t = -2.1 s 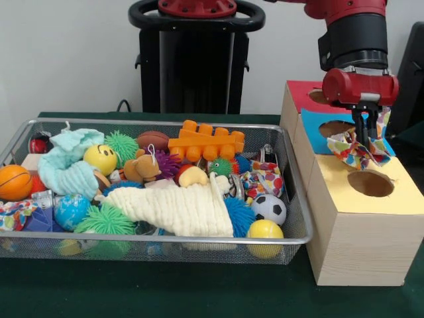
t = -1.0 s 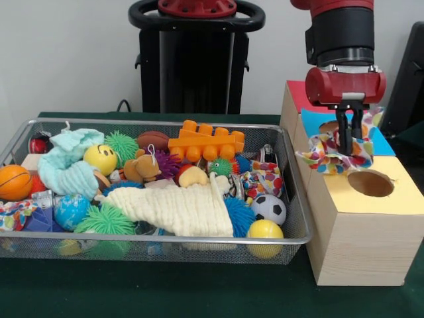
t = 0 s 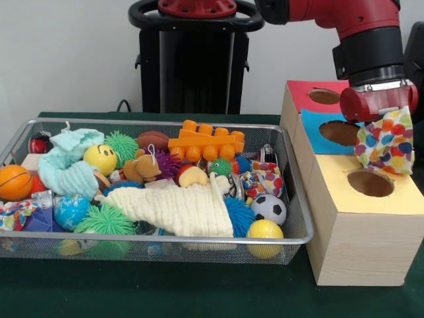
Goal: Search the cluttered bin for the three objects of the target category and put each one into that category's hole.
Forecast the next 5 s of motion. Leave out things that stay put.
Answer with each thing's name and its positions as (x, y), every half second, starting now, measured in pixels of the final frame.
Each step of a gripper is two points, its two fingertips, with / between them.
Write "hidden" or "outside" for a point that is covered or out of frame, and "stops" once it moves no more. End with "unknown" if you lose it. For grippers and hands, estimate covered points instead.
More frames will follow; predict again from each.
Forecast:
crumpled polka-dot paper: (387, 143) (405, 152) (407, 153) (393, 155) (379, 162) (372, 169) (369, 173) (370, 175) (373, 178) stops
gripper: (382, 161)/(382, 161) (402, 167)/(402, 167) outside (417, 166)/(417, 166) (388, 170)/(388, 170) (365, 175)/(365, 175) (347, 180)/(347, 180) (346, 184)/(346, 184) (353, 190)/(353, 190) (361, 194)/(361, 194) (359, 190)/(359, 190)

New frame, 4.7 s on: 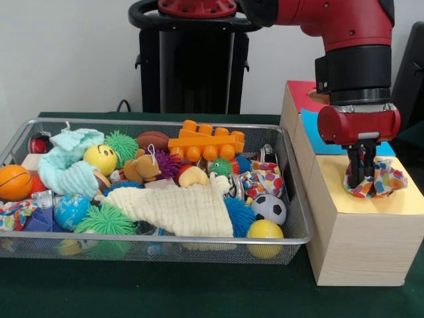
gripper: (360, 191)/(360, 191) (357, 185)/(357, 185) (358, 192)/(358, 192) (364, 201)/(364, 201) (365, 200)/(365, 200) (375, 200)/(361, 205) (376, 200)/(361, 205) (375, 198)/(361, 203) (375, 185)/(359, 190) (374, 181)/(358, 185) (374, 180)/(358, 184)

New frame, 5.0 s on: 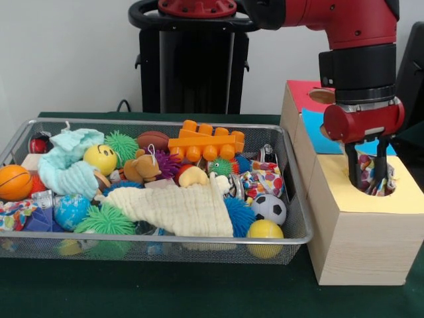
crumpled polka-dot paper: (374, 176) (374, 176) (374, 174) (374, 173) (373, 172) (372, 170) (372, 176) (372, 185) stops
gripper: (374, 180)/(358, 184) (375, 175)/(358, 180) (385, 169)/(365, 174) (387, 167)/(367, 172) (383, 163)/(363, 168) (368, 156)/(348, 161) (361, 155)/(341, 160) (363, 157)/(343, 162) (361, 155)/(342, 160) (350, 148)/(331, 151) (284, 138)/(262, 140)

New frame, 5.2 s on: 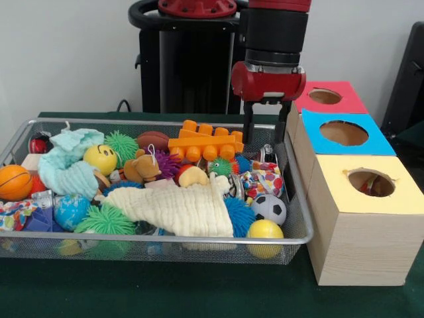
gripper: (272, 142)/(250, 143) (272, 153)/(251, 156) (275, 162)/(255, 166) (281, 159)/(263, 164) (279, 156)/(263, 160) (263, 154)/(247, 158) (260, 161)/(243, 164) (266, 172)/(248, 176) (275, 178)/(258, 183) (273, 180)/(257, 185) (270, 179)/(261, 182)

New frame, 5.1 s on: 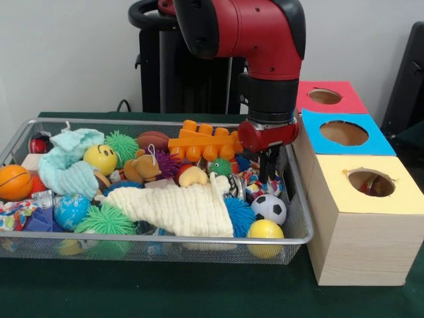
crumpled polka-dot paper: (262, 184) (262, 184) (260, 180) (247, 171) (257, 164) (278, 152) (296, 132) (333, 116) (355, 111) (351, 111) (359, 114)
gripper: (270, 179)/(261, 182) (266, 180)/(266, 180) (264, 176)/(264, 176) (243, 161)/(243, 161) (252, 144)/(252, 144) (276, 131)/(276, 131) (305, 107)/(305, 107) (345, 89)/(345, 89) (360, 82)/(360, 82) (352, 79)/(352, 79) (363, 80)/(363, 80)

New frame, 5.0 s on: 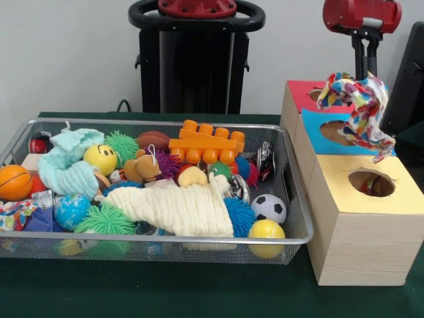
crumpled polka-dot paper: (358, 113) (360, 127) (344, 142) (342, 152) (346, 150) (351, 156) (359, 160) (365, 164) (365, 168) (363, 170) (362, 172)
gripper: (364, 81)/(364, 81) (363, 95)/(363, 95) (347, 116)/(347, 116) (333, 138)/(333, 138) (332, 147)/(332, 147) (338, 148)/(338, 148) (356, 147)/(356, 147) (372, 149)/(372, 149) (365, 161)/(365, 161) (363, 169)/(363, 169) (362, 174)/(362, 174)

